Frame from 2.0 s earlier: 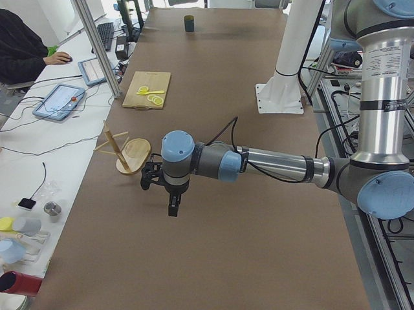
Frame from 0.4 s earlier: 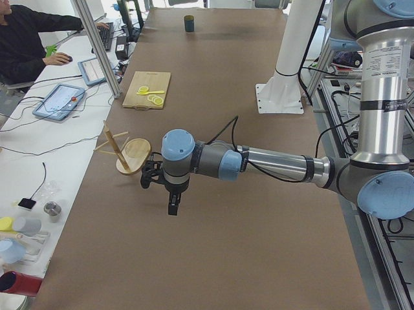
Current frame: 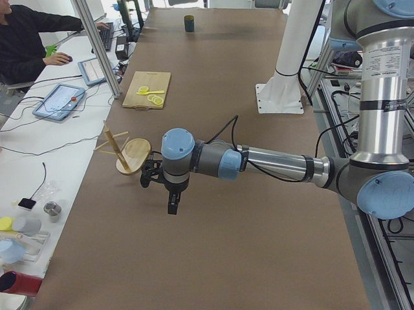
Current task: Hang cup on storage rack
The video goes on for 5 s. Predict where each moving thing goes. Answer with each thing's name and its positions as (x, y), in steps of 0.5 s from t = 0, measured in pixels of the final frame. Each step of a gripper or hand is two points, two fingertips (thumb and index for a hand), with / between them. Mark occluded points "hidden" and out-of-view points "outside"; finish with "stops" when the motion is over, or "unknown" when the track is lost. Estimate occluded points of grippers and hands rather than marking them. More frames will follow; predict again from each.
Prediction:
human hand on the left: (66, 55)/(72, 58) (65, 55)/(71, 58) (64, 54)/(69, 57) (51, 59)/(55, 63) (38, 65)/(41, 69) (31, 70)/(34, 75) (32, 75)/(36, 79) (35, 75)/(38, 78) (39, 73)/(41, 76) (41, 71)/(43, 74) (42, 71)/(43, 74)
robot's right gripper: (205, 7)/(205, 2) (205, 7)/(205, 2) (199, 6)/(198, 1) (192, 7)/(188, 1) (188, 10)/(181, 7) (188, 14)/(181, 12) (188, 16)/(181, 14) (188, 17)/(180, 15) (189, 18)/(181, 16) (188, 19)/(184, 18) (186, 19)/(186, 19)

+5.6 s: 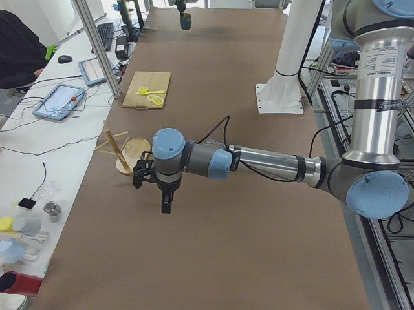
dark blue mug: (186, 21) (180, 25) (175, 28) (179, 41) (184, 57) (187, 69) (190, 80) (192, 86) (194, 89) (197, 92) (197, 92)
robot's left gripper: (167, 209)/(171, 187) (167, 206)/(171, 184) (168, 204)/(171, 182) (168, 205)/(172, 182) (169, 205)/(172, 183) (170, 207)/(173, 184) (170, 207)/(173, 184) (170, 208)/(173, 185) (170, 209)/(173, 186) (170, 210)/(173, 187) (167, 197)/(171, 175)
robot's right gripper: (181, 15)/(181, 15) (175, 12)/(174, 12) (176, 23)/(176, 22) (182, 36)/(182, 36) (187, 53)/(188, 53) (197, 66)/(198, 65) (197, 77)/(198, 77) (197, 83)/(198, 82) (200, 85)/(200, 84) (200, 86)/(203, 85) (192, 78)/(205, 74)

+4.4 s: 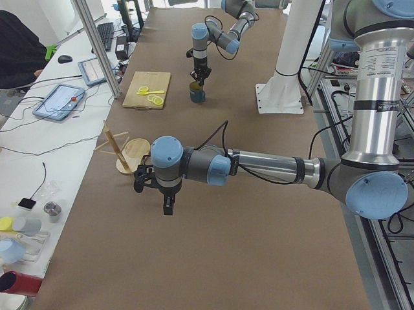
robot's left gripper: (170, 210)/(173, 187) (167, 200)/(171, 177) (169, 155)/(176, 136) (175, 116)/(185, 101) (179, 107)/(189, 94) (191, 99)/(200, 88) (201, 99)/(210, 90) (207, 101)/(215, 92) (203, 99)/(211, 91) (199, 99)/(207, 92) (200, 101)/(205, 96)
robot's right gripper: (200, 86)/(202, 86) (193, 79)/(205, 76) (187, 62)/(200, 59) (185, 52)/(196, 49) (185, 49)/(195, 45) (181, 43)/(190, 38) stops

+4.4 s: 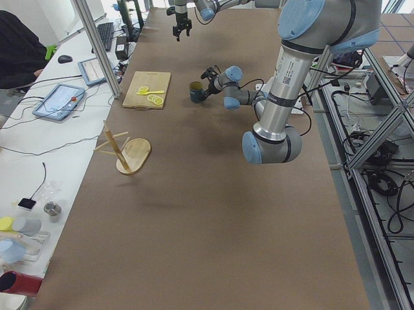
dark blue mug: (197, 92) (197, 92) (197, 92) (195, 90) (187, 85) (173, 78) (153, 80) (137, 79) (127, 82) (119, 85) (116, 92)
robot's left gripper: (199, 99)/(207, 92) (200, 101)/(205, 95) (201, 99)/(204, 95) (201, 98)/(204, 95) (194, 89)/(196, 87) (178, 84)/(180, 81) (162, 87)/(163, 84) (150, 82)/(149, 78) (139, 83)/(137, 79) (130, 83)/(128, 79) (123, 86)/(120, 84)

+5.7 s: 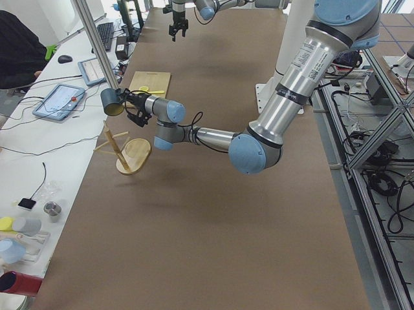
dark blue mug: (112, 102) (111, 104) (109, 107) (108, 108) (105, 106) (102, 109) (102, 114) (104, 118) (106, 121) (107, 123) (106, 127)
green-handled reacher tool: (67, 39) (67, 39) (67, 39) (67, 39) (67, 39) (67, 39) (67, 39) (67, 39) (49, 35) (29, 30) (14, 34)
human hand on the left: (42, 70)/(42, 74) (35, 67)/(36, 71) (29, 63)/(30, 68) (23, 59)/(25, 66) (26, 57)/(25, 64) (25, 58)/(24, 64) (33, 55)/(33, 61) (49, 49)/(52, 54) (40, 45)/(45, 48) (26, 42)/(32, 43) (18, 42)/(24, 41)
robot's left gripper: (121, 96)/(119, 93) (123, 99)/(120, 97) (120, 101)/(117, 99) (117, 102)/(114, 99) (114, 100)/(111, 97) (111, 103)/(108, 100) (109, 106)/(106, 104) (112, 111)/(110, 108) (115, 114)/(112, 112) (116, 116)/(113, 114) (117, 118)/(114, 116)

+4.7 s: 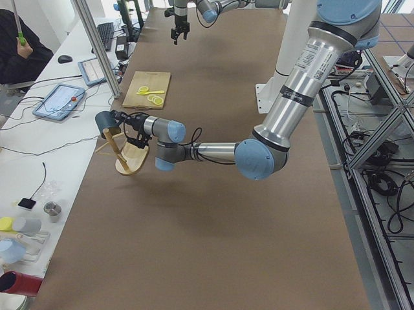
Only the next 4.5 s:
green-handled reacher tool: (19, 27) (10, 41) stops
human hand on the left: (19, 40)/(26, 40) (16, 43)/(22, 41) (12, 41)/(18, 40) (8, 37)/(14, 39) (7, 37)/(12, 40) (7, 41)/(13, 42) (6, 41)/(12, 43) (4, 41)/(10, 42) (4, 40)/(9, 41) (3, 39)/(9, 39)
robot's left gripper: (117, 117)/(114, 115) (117, 118)/(114, 116) (123, 119)/(112, 112) (131, 112)/(118, 104) (135, 104)/(122, 93) (125, 109)/(112, 89) (118, 138)/(111, 111) (99, 161)/(99, 129) (85, 178)/(92, 153) (101, 196)/(110, 176)
robot's right gripper: (176, 45)/(185, 40) (176, 45)/(185, 40) (176, 45)/(185, 40) (176, 45)/(185, 40) (177, 45)/(185, 40) (177, 45)/(185, 40) (178, 44)/(186, 39) (178, 41)/(185, 35) (177, 38)/(183, 31) (174, 29)/(178, 22)

